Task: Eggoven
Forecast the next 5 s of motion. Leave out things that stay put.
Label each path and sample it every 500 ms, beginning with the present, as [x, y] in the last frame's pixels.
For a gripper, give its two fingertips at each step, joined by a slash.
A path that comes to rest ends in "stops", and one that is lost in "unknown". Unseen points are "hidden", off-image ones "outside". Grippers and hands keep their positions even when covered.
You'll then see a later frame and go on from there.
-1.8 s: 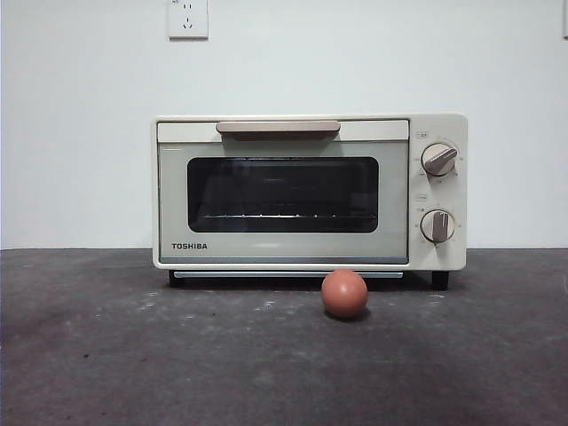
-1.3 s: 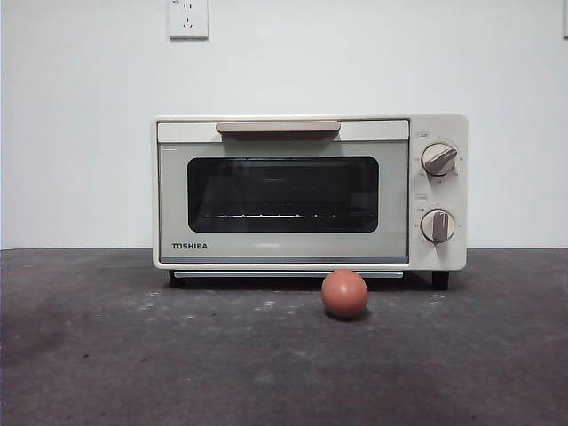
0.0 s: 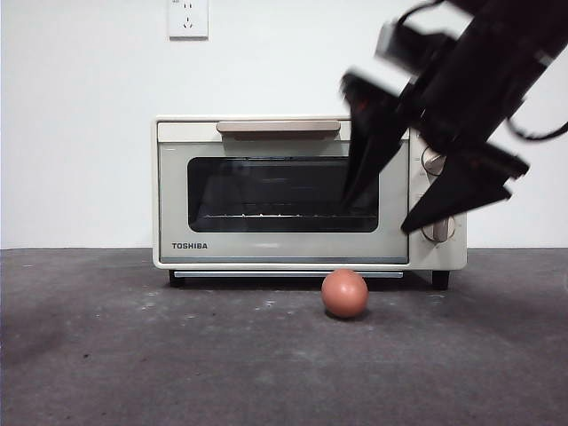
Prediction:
brown egg: [344, 294] [344, 294] [345, 294] [357, 234] [414, 72] hidden hidden hidden hidden hidden [382, 72]
oven door with window: [283, 192] [283, 192] [283, 192] [283, 192] [283, 192] [283, 192] [283, 192] [283, 192] [282, 192] [277, 251] [275, 279]
left gripper: outside outside outside outside [126, 40]/[131, 33] [220, 76]/[224, 70] [252, 113]/[255, 109] [261, 123]/[264, 118] [288, 128]/[293, 123] [303, 151]/[311, 147] outside
right gripper: [345, 205]/[404, 231] [305, 267]/[364, 278] [313, 303]/[368, 308] [327, 245]/[376, 250] [377, 79]/[427, 97] [447, 9]/[498, 16] outside outside outside outside [348, 81]/[394, 98]

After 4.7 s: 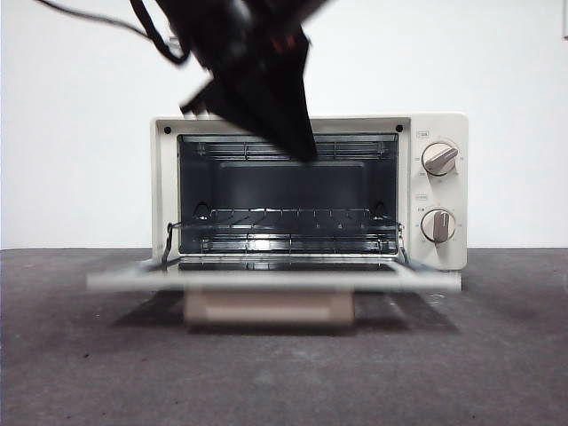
brown egg: hidden [381, 74] [337, 180] [348, 199] [349, 205] [350, 208] [351, 208] [351, 208] [351, 208] [351, 204] [349, 196]
oven door with window: [275, 278] [275, 280] [275, 280] [275, 280] [275, 280] [275, 280] [275, 280] [275, 280] [275, 280] [276, 269] [280, 229]
left gripper: [307, 162]/[316, 158] outside [45, 21]/[54, 13] [28, 4]/[34, 0] [26, 6]/[33, 1] [25, 7]/[33, 1] [34, 8]/[42, 1] [63, 92]/[69, 84] [96, 239]/[101, 233] [132, 293]/[137, 287] [153, 250]/[156, 244]
right gripper: outside [347, 83]/[393, 100] [311, 188]/[354, 195] [323, 207]/[366, 210] [325, 210]/[369, 214] [326, 211]/[370, 215] [333, 168]/[379, 175] [342, 120]/[390, 130] outside outside outside

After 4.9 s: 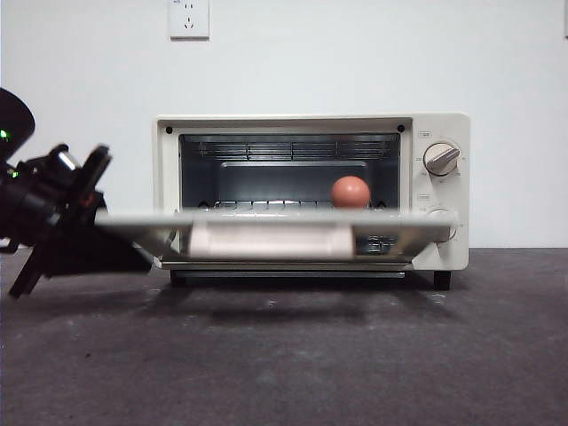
oven door with window: [280, 237] [282, 209] [283, 192] stops
left gripper: [147, 272]/[151, 265] [167, 195]/[170, 190] [170, 127]/[173, 121] [154, 92]/[158, 85] outside outside [42, 5]/[48, 0] [37, 2]/[43, 0] outside outside outside

